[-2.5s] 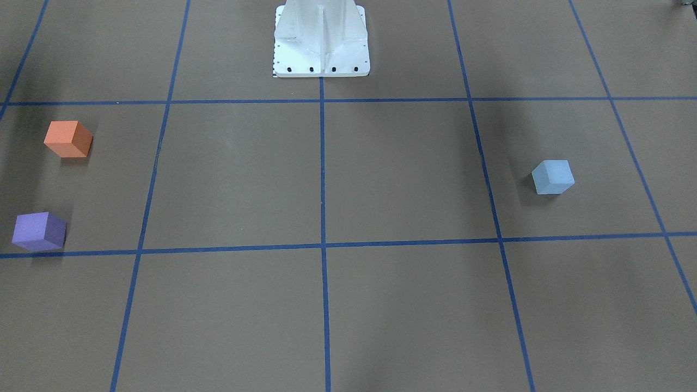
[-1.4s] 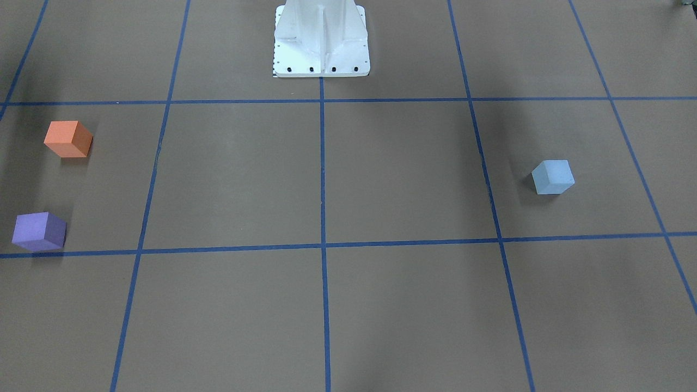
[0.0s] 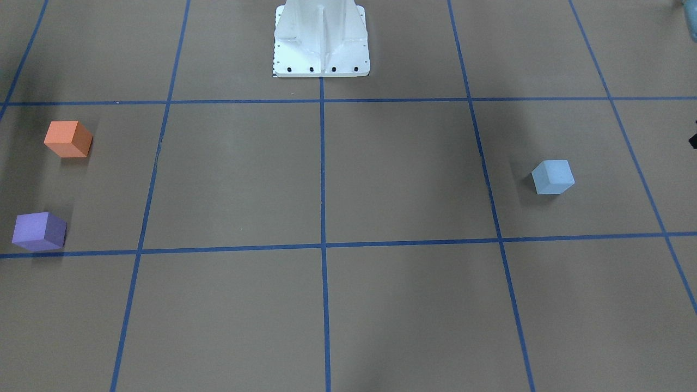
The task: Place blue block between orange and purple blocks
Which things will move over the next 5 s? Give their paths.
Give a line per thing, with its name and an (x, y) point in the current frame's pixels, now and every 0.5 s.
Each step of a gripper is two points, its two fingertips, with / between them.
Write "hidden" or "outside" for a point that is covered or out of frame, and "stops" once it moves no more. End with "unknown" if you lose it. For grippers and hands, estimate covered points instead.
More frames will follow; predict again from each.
light blue block: (553, 176) (553, 176) (553, 176) (553, 176) (553, 176) (553, 176) (550, 168) (543, 160) (507, 161) (375, 184) (332, 189)
robot's left gripper: outside/(693, 145) (634, 151)/(596, 154) (587, 159)/(550, 162) (581, 162)/(544, 164) (582, 167)/(545, 168) (575, 173)/(539, 173) (561, 177)/(538, 177) (547, 160)/(526, 160) (456, 161)/(432, 163) (360, 183)/(336, 184) (337, 189)/(315, 189)

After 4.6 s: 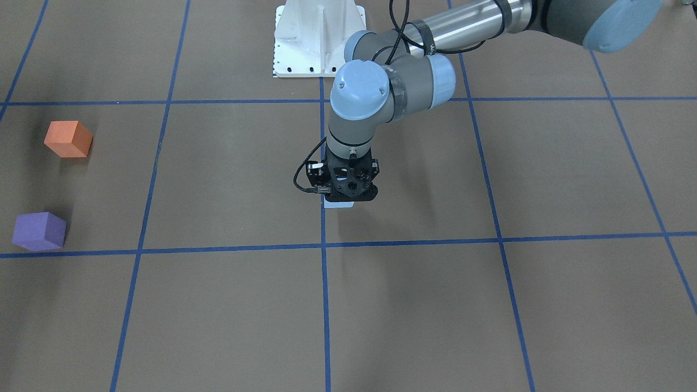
light blue block: (339, 191) (330, 188) (321, 186) (321, 186) (321, 186) (321, 186) (321, 186) (321, 183) (321, 179) (221, 165) (131, 158)
robot's left gripper: (350, 189)/(327, 190) (335, 187)/(313, 186) (342, 187)/(304, 186) (393, 205)/(349, 206) (506, 201)/(461, 200) (601, 193)/(553, 189) (618, 192)/(570, 189) (619, 191)/(571, 188) (619, 191)/(571, 187) (639, 190)/(590, 184) (690, 182)/(639, 174)
robot's right gripper: outside (7, 176)/outside (69, 145)/(16, 148) (196, 108)/(141, 110) (315, 135)/(266, 136) (343, 169)/(302, 170) (340, 177)/(301, 179) (339, 184)/(304, 186) (336, 179)/(313, 179) (273, 152)/(245, 152) (107, 159)/(74, 160)

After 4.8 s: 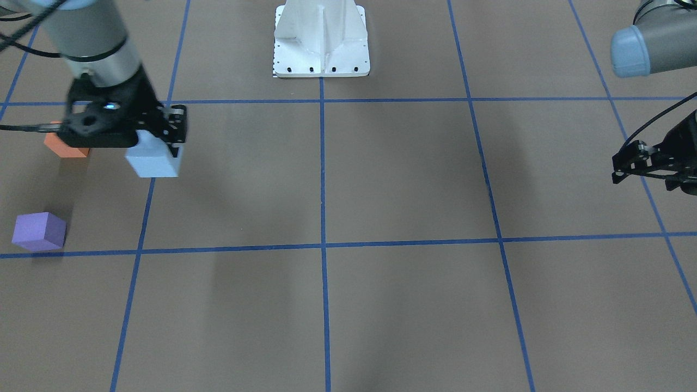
light blue block: (154, 156) (105, 161) (56, 167) (25, 172) (40, 176) (55, 180) stops
robot's left gripper: (664, 186)/(614, 180) outside/(655, 171) outside/(657, 171) outside/(656, 172) outside/(656, 173) outside/(656, 173) outside/(656, 174) outside/(656, 174) outside/(659, 173) outside outside
robot's right gripper: (182, 154)/(150, 154) (51, 161)/(19, 163) (28, 170)/outside (52, 168)/(26, 170) (67, 174)/(42, 175) (78, 179)/(53, 180) (80, 180)/(56, 182) (77, 182)/(47, 184) (44, 180)/outside outside outside

